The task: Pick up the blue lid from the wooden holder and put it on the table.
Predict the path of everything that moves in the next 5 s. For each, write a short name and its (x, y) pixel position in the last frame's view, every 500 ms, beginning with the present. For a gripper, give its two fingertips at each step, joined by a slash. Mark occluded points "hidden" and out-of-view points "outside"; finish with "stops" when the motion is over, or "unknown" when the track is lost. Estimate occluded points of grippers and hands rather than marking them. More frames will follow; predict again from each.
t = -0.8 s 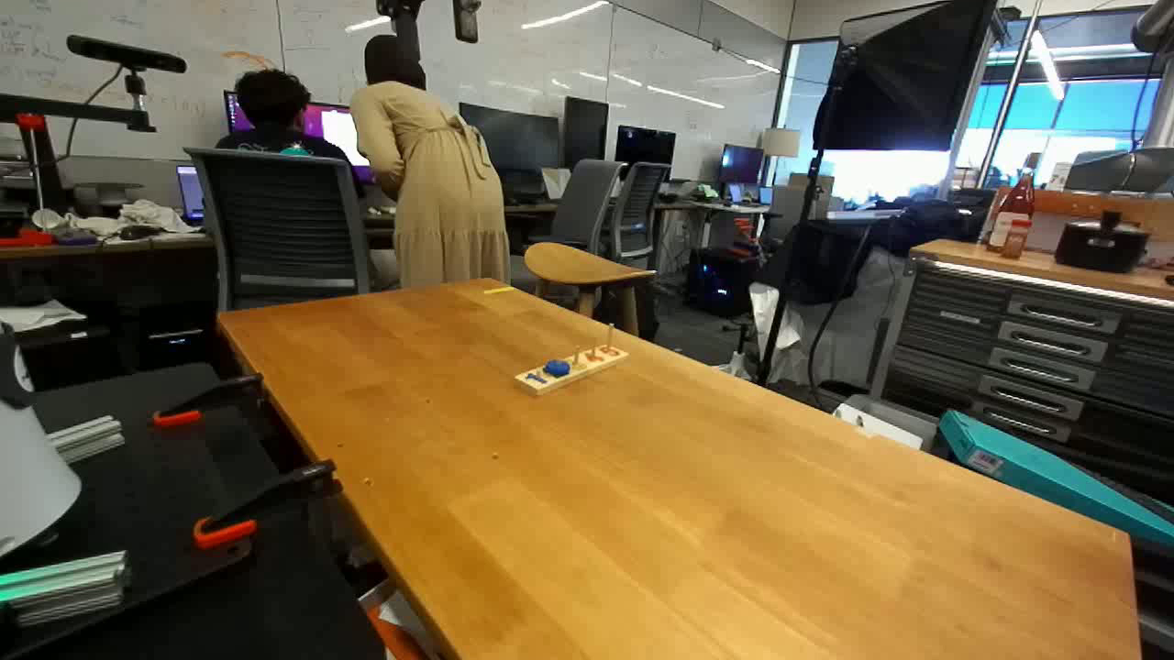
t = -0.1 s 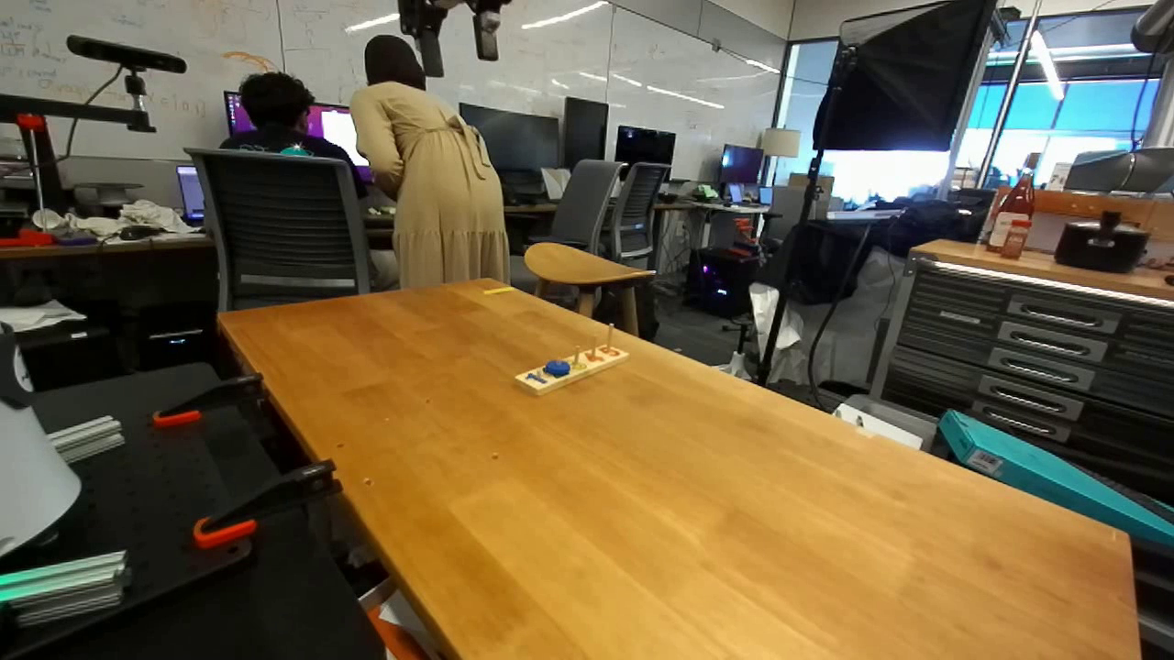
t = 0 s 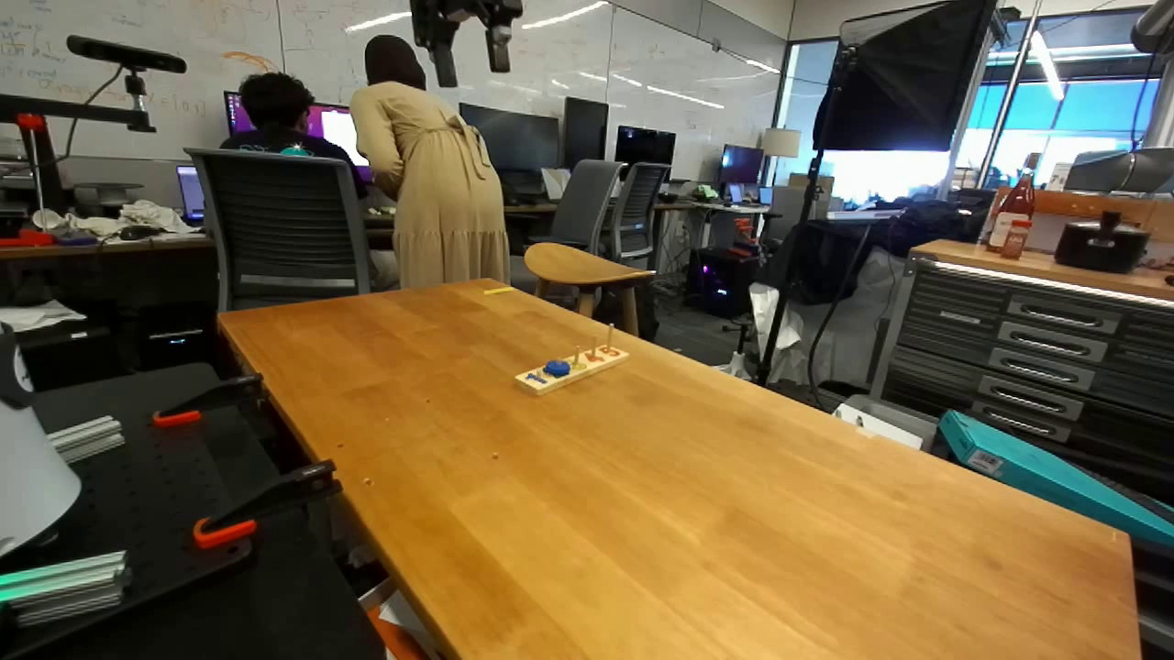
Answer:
blue round lid: (556, 368) (556, 368) (556, 368) (556, 368) (556, 368) (556, 368) (556, 368) (556, 368) (560, 370) (564, 360) (588, 337)
gripper: (501, 71)/(452, 86) (551, 208)/(514, 205) (567, 288)/(535, 279) (562, 306)/(531, 296) (556, 338)/(527, 324) (568, 352)/(541, 335) (574, 363)/(550, 344) (571, 377)/(548, 357) (565, 377)/(555, 367) (567, 376)/(556, 366) (586, 335)/(575, 326)

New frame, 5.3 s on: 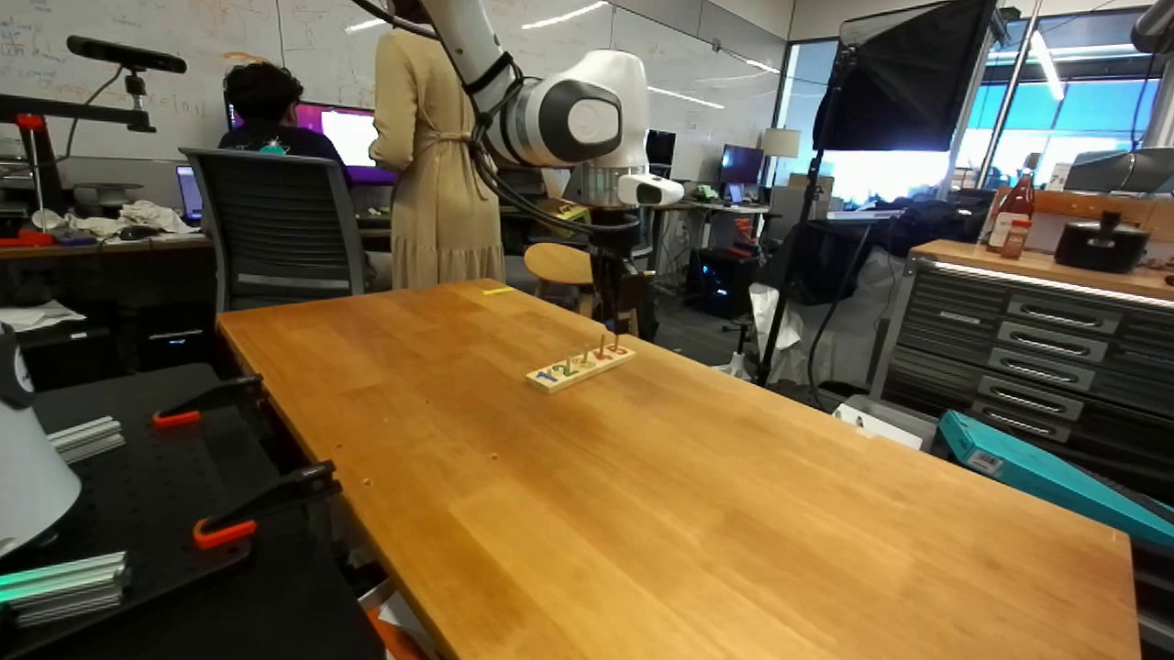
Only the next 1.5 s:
blue round lid: (609, 323) (640, 390) (637, 413) (637, 416)
gripper: (621, 334)/(610, 325) (647, 400)/(637, 389) (638, 421)/(624, 404) (606, 314)/(578, 300)

